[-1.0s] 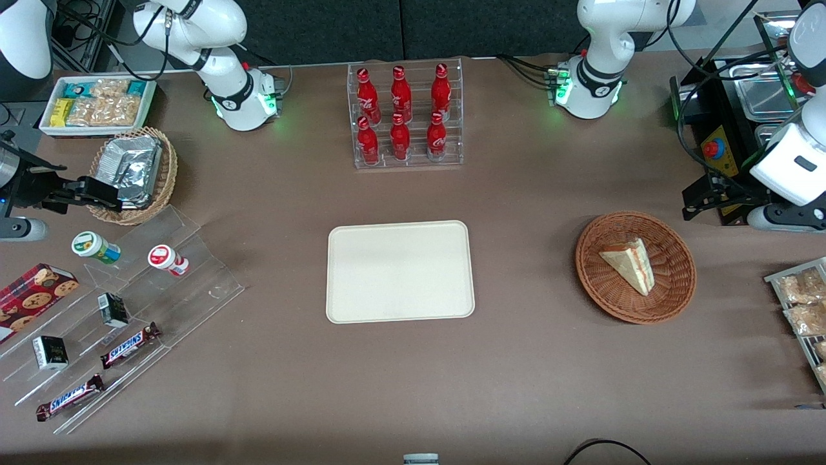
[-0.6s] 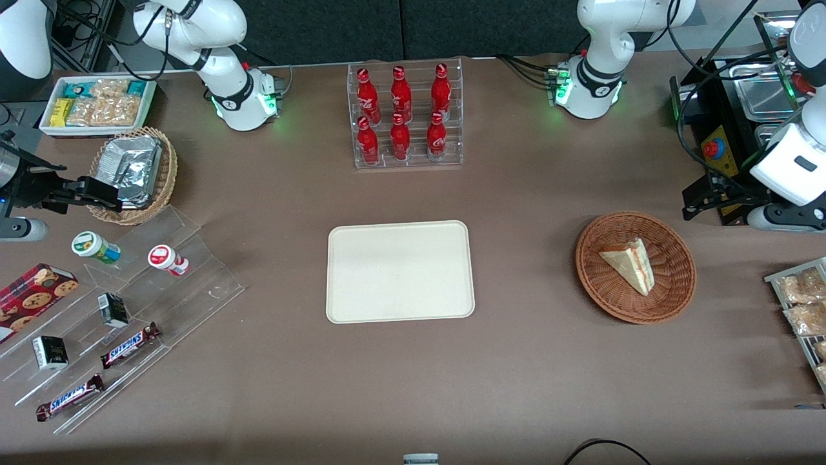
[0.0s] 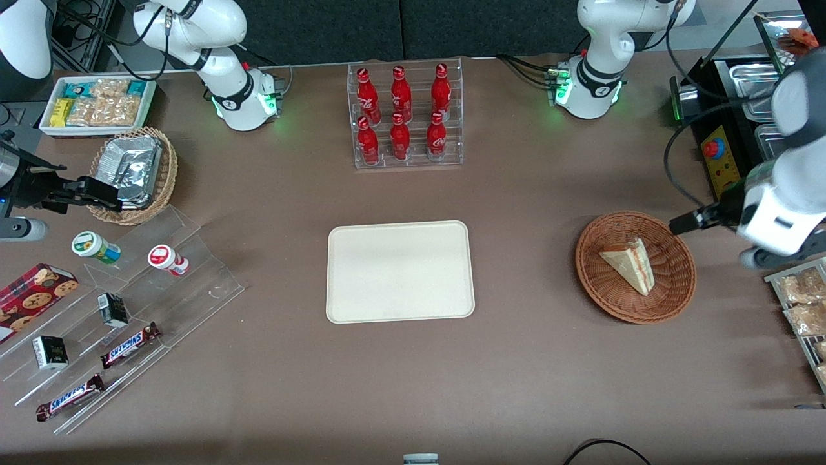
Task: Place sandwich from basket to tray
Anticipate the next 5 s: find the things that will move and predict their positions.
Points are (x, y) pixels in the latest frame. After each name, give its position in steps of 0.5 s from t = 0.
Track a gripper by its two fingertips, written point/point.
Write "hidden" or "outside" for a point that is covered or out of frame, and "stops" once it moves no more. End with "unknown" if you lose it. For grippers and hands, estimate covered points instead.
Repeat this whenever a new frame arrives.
triangular sandwich: (630, 264) (630, 264) (630, 264) (630, 264) (636, 263) (643, 261) (575, 254) (504, 244) (470, 251) (436, 258) (409, 264)
gripper: (673, 230)/(717, 217) (644, 262)/(679, 242) (632, 273)/(663, 253) (616, 271)/(645, 252) (629, 270)/(643, 261) (651, 263)/(658, 259) (574, 256)/(581, 252) (504, 245)/(510, 243) (439, 242)/(446, 241) (412, 248)/(419, 247) (407, 258)/(413, 258)

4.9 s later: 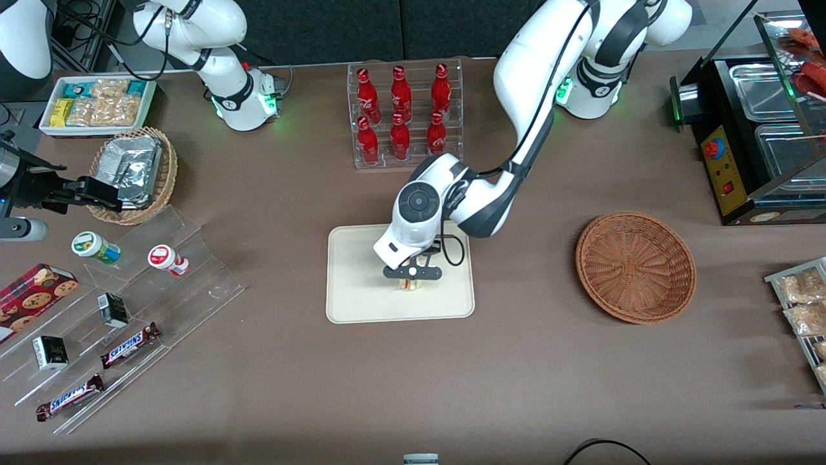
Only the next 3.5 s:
gripper: (408, 255)/(414, 256) (407, 261)/(413, 261) (389, 264)/(420, 264) (432, 257)/(472, 254) (529, 247)/(571, 248) (618, 217)/(660, 223) (661, 178)/(710, 182) (666, 173)/(716, 175)

